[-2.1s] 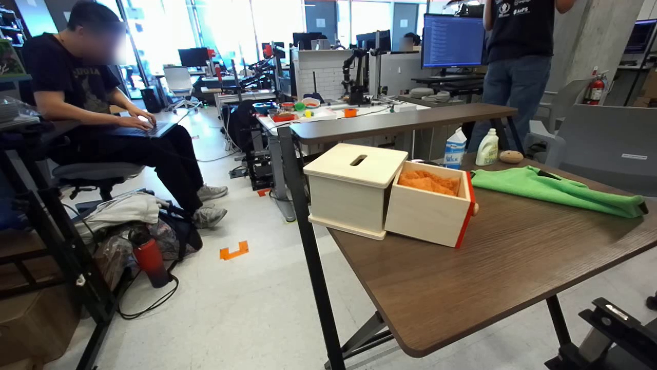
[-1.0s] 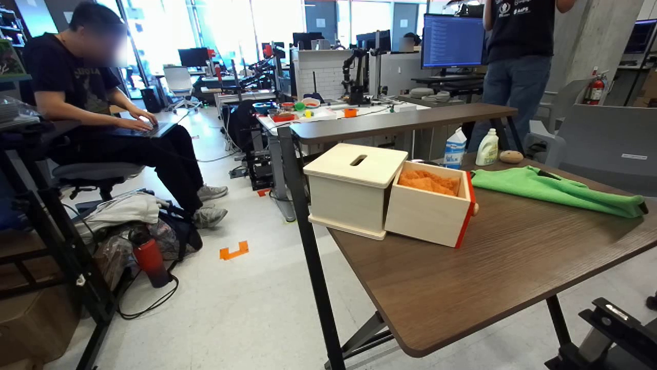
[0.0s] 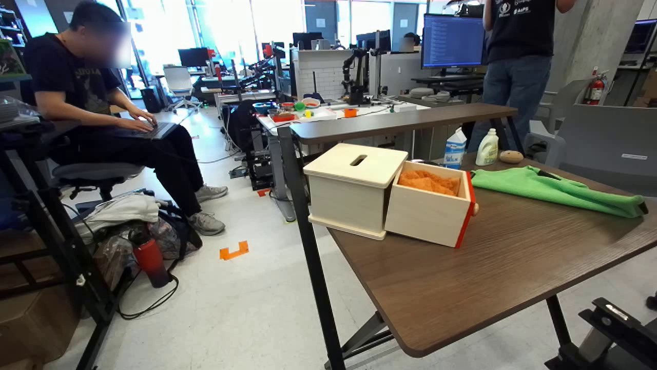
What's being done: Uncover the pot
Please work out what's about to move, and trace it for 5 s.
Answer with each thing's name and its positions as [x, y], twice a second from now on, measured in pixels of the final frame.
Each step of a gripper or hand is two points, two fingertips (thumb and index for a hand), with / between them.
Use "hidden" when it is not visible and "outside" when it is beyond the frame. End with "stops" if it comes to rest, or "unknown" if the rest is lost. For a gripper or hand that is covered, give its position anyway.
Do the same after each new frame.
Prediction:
silver pot lid: [422, 164] [422, 164] [422, 164] [421, 165] [417, 166] [408, 169] [407, 170] [407, 170] [405, 171] [408, 173] [413, 174]
brown wooden table: [467, 232] [467, 232] [467, 232] [466, 233] [462, 235] [450, 241] [449, 242] [449, 243] [447, 245] [451, 250] [455, 252]
human hand: outside outside outside [615, 171]/[601, 186] [592, 182]/[595, 190] [585, 189]/[592, 196] [596, 192]/[604, 201] [605, 200]/[616, 206] [610, 203]/[619, 209] [615, 204]/[624, 210] [620, 206]/[629, 211]

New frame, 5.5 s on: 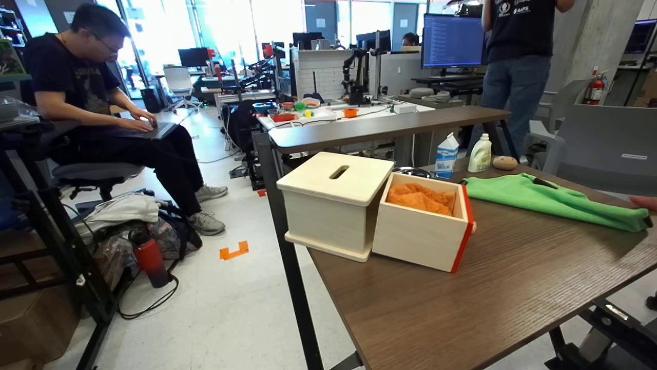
gripper: outside outside outside outside outside outside [649, 114]/[593, 115] [642, 118]/[587, 119] [631, 114]/[575, 111] [543, 113]/[497, 103] [496, 143]/[459, 141]

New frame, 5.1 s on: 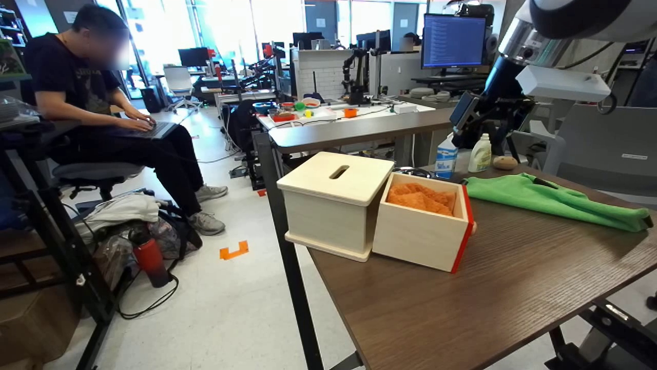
gripper: [492, 146]/[456, 146] [473, 153]/[442, 156] [453, 157]/[423, 161] [437, 163]/[408, 169] [423, 161]/[396, 170] [418, 163]/[393, 172] [410, 168]/[392, 175] stops

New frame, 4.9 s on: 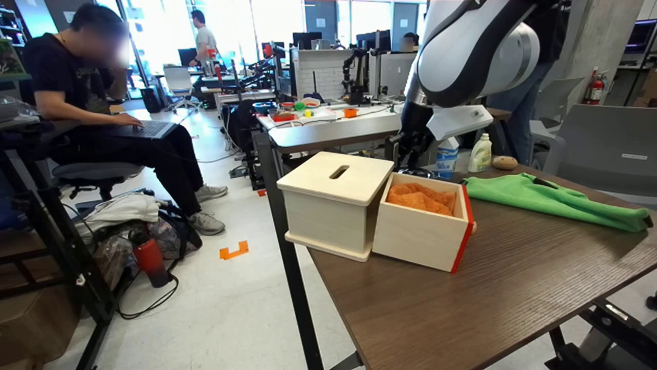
silver pot lid: [413, 174] [413, 174] [413, 174] [413, 174] [413, 173] [413, 172] [421, 172] [447, 175] [474, 190] [501, 211] [510, 219]
gripper: [410, 167]/[394, 173] [409, 167]/[394, 173] [411, 167]/[395, 173] [415, 168]/[401, 174] [414, 170]/[407, 173] [413, 170]/[408, 173] [413, 162]/[407, 164] [441, 165]/[436, 167] [480, 186]/[475, 189] [508, 202]/[502, 205] [518, 208]/[502, 216]

